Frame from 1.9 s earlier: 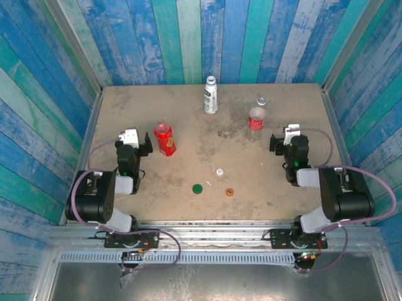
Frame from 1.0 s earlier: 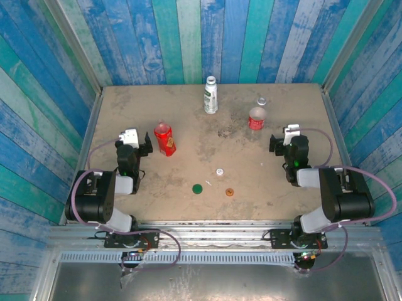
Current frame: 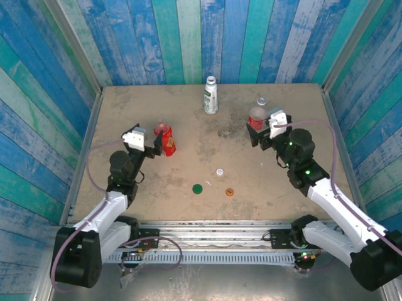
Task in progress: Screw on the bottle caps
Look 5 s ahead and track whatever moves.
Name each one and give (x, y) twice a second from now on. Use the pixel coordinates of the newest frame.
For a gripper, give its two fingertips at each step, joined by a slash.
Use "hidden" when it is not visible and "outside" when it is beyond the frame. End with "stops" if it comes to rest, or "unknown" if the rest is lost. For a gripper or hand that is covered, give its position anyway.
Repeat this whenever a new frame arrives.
red bottle with gold label: (165, 139) (165, 139) (165, 139) (171, 140) (182, 141) (196, 144) (208, 147) (207, 148) stops
robot's left gripper: (140, 125)/(162, 131) (153, 123)/(172, 132) (154, 123)/(172, 132) (158, 130)/(172, 137) (164, 131)/(175, 138) (192, 133)/(200, 143) (205, 138)/(212, 148) (203, 137)/(213, 152) (204, 139)/(213, 154) (206, 141)/(212, 151) (207, 141)/(212, 150)
robot's right gripper: (248, 124)/(272, 112) (229, 135)/(248, 118) (228, 136)/(247, 119) (227, 137)/(246, 121) (226, 137)/(245, 122) (225, 136)/(245, 123) (227, 136)/(248, 124) (230, 136)/(250, 124) (230, 138)/(250, 127) (230, 142)/(251, 132) (231, 153)/(251, 143)

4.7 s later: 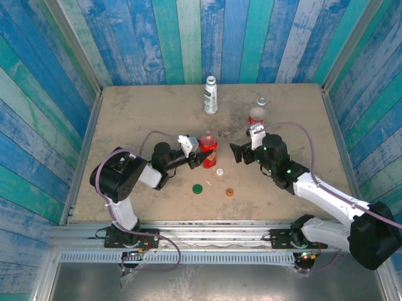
robot's right gripper: (231, 144)/(252, 135) (227, 165)/(245, 154) (226, 182)/(240, 173) (224, 194)/(233, 187) (226, 194)/(233, 189) (226, 193)/(232, 190) (226, 189)/(231, 186) (222, 174)/(227, 170) (214, 152)/(220, 147) (209, 141)/(215, 136) (209, 139)/(215, 134)

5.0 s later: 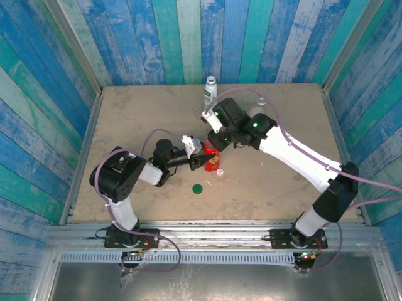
robot's right gripper: (209, 139)/(215, 134) (209, 140)/(214, 135) (208, 145)/(217, 137) (209, 138)/(221, 127) (208, 138)/(217, 130) (210, 140)/(216, 135) (209, 141)/(212, 139) (210, 141)/(212, 139) (208, 142)/(215, 137) (204, 145)/(214, 137) (207, 146)/(213, 140)

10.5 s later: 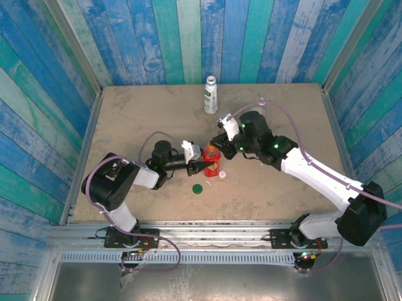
robot's right gripper: (212, 144)/(214, 142) (211, 143)/(213, 141) (207, 138)/(214, 133) (205, 146)/(214, 138) (208, 146)/(213, 142) (209, 147)/(212, 142) (209, 148)/(212, 143) (209, 149)/(212, 143) (209, 151)/(214, 143) (209, 148)/(216, 136) (211, 141)/(216, 135)

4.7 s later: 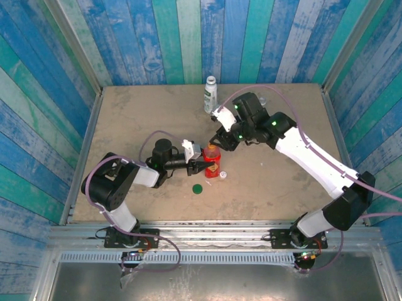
robot's right gripper: (211, 142)/(217, 134) (211, 142)/(215, 137) (211, 142)/(214, 139) (211, 143)/(213, 142) (214, 146)/(216, 144) (213, 140)/(217, 138) (212, 144)/(214, 143) (217, 149)/(218, 148) (212, 143)/(215, 141) (216, 152)/(219, 150) (212, 145)/(215, 143)

